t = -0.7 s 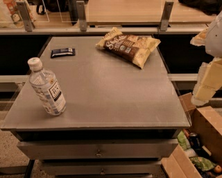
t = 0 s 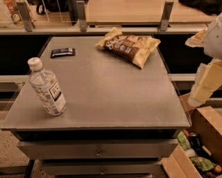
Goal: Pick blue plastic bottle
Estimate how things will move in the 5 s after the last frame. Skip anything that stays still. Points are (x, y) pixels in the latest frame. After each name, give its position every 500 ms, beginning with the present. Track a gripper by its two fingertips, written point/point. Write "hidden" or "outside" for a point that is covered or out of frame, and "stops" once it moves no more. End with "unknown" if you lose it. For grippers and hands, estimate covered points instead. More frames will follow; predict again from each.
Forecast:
robot gripper: (192, 103)/(186, 43) (163, 106)/(158, 47) (134, 109)/(129, 51) (95, 99)/(93, 35) (54, 94)/(60, 30) (22, 93)/(36, 30) (7, 92)/(27, 34) (19, 93)/(35, 36) (34, 97)/(44, 43) (45, 102)/(51, 52) (42, 108)/(48, 62)

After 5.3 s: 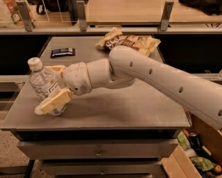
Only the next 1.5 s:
clear plastic bottle with white cap: (48, 88) (47, 89) (44, 76) (41, 63)
robot gripper: (37, 111)/(44, 68) (34, 106)/(42, 73) (29, 93)/(39, 62) (25, 81)/(36, 51)

